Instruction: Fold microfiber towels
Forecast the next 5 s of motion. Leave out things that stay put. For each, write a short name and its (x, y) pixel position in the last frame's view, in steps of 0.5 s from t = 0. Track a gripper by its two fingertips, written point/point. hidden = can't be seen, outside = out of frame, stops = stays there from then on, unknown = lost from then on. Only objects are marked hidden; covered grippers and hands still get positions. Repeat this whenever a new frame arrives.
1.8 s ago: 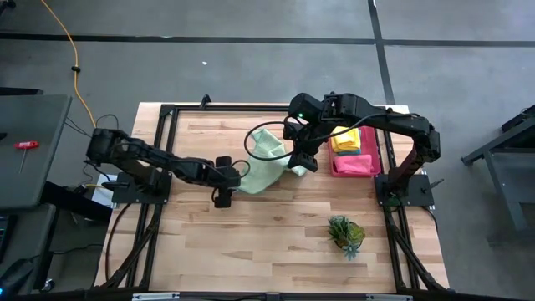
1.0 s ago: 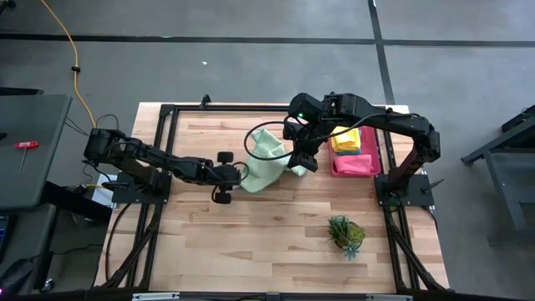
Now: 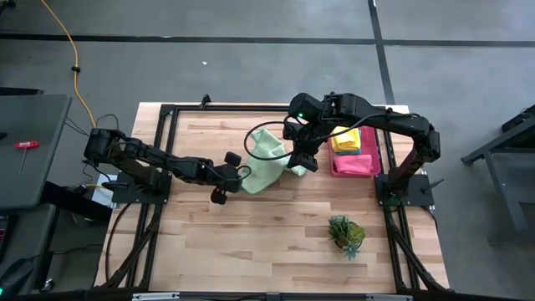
light green microfiber towel: (267, 163) (272, 155) (266, 132) (253, 100) (253, 105) (254, 129) (254, 151) (255, 171) (256, 168) stops
robot's left gripper: (241, 177)/(239, 181) (238, 167)/(238, 167) (214, 105)/(214, 105) (191, 73)/(191, 73) (192, 93)/(192, 93) (199, 142)/(199, 142) (209, 172)/(209, 172) (200, 204)/(200, 204) (203, 191)/(203, 191) (207, 161)/(207, 161) (209, 154)/(209, 154)
robot's right gripper: (289, 167)/(289, 167) (293, 156)/(293, 156) (305, 103)/(305, 103) (311, 80)/(311, 80) (306, 90)/(306, 90) (302, 138)/(302, 138) (305, 178)/(305, 178) (310, 201)/(310, 201) (306, 193)/(306, 193) (303, 161)/(303, 161) (302, 157)/(302, 157)

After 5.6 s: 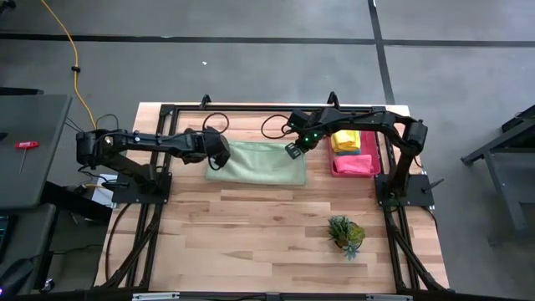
robot's left gripper: (211, 144)/(211, 144) (209, 140)/(209, 140) (210, 141)/(210, 141) (206, 138)/(209, 141) (211, 144)/(217, 150) (218, 162)/(219, 171) (213, 168)/(212, 177) (210, 171)/(209, 179) (208, 170)/(206, 177) (207, 173)/(207, 173) (207, 172)/(207, 172)
robot's right gripper: (301, 150)/(301, 150) (306, 147)/(306, 147) (302, 147)/(302, 147) (300, 146)/(303, 144) (301, 145)/(307, 138) (304, 162)/(308, 155) (303, 164)/(308, 156) (303, 164)/(308, 157) (303, 167)/(307, 159) (302, 182)/(302, 171) (301, 182)/(302, 171)

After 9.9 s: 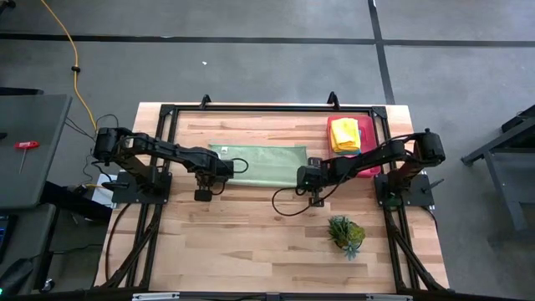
light green microfiber towel: (257, 166) (259, 174) stops
robot's left gripper: (206, 180)/(206, 180) (206, 191)/(206, 191) (207, 178)/(207, 178) (208, 177)/(208, 177) (209, 174)/(209, 174) (207, 169)/(208, 172) (205, 157)/(209, 164) (232, 144)/(236, 150) (238, 153)/(239, 158) (234, 165)/(236, 169) (232, 169)/(232, 169)
robot's right gripper: (309, 187)/(309, 187) (312, 193)/(312, 193) (311, 182)/(311, 182) (307, 170)/(307, 170) (307, 169)/(307, 169) (307, 169)/(310, 165) (304, 164)/(309, 154) (305, 159)/(311, 151) (295, 154)/(302, 151) (299, 168)/(308, 167) (303, 176)/(313, 174)

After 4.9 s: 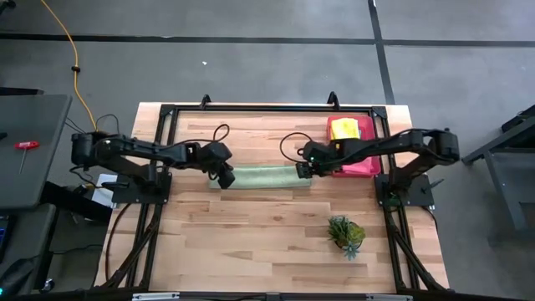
light green microfiber towel: (259, 177) (257, 176) (257, 176) (257, 176) (257, 176) (255, 175) (250, 174) (246, 172) (243, 171) (243, 171) (248, 170)
robot's left gripper: (233, 169)/(233, 170) (227, 170)/(227, 170) (227, 169)/(227, 169) (227, 170)/(227, 170) (227, 170)/(227, 170) (226, 171)/(226, 171) (218, 168)/(218, 168) (217, 161)/(217, 161) (220, 158)/(220, 159) (221, 157)/(221, 157) (225, 157)/(225, 157)
robot's right gripper: (303, 175)/(313, 173) (298, 176)/(309, 175) (298, 169)/(308, 168) (285, 165)/(293, 163) (290, 163)/(298, 163) (295, 163)/(303, 161) (295, 172)/(305, 170) (289, 173)/(299, 172) (287, 174)/(297, 175) (282, 173)/(291, 175) (290, 173)/(292, 173)

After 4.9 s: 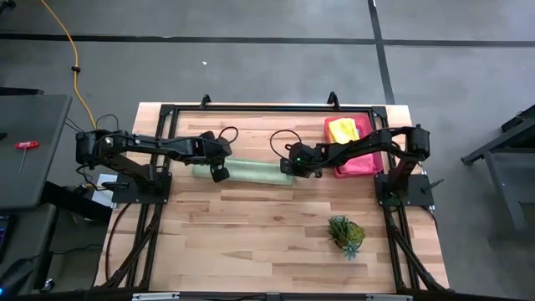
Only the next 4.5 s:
light green microfiber towel: (243, 171) (267, 166) (273, 166) (269, 167) (265, 168) (262, 169) (258, 168) stops
robot's left gripper: (223, 157)/(223, 157) (244, 154)/(244, 154) (253, 171)/(253, 171) (247, 169)/(247, 169) (258, 173)/(258, 173) (266, 168)/(266, 168) (270, 168)/(270, 168) (277, 169)/(277, 169) (247, 162)/(247, 162) (224, 175)/(224, 175)
robot's right gripper: (286, 173)/(291, 174) (311, 163)/(311, 163) (311, 158)/(311, 158) (304, 158)/(304, 158) (290, 151)/(290, 151) (278, 159)/(278, 159) (268, 155)/(268, 155) stops

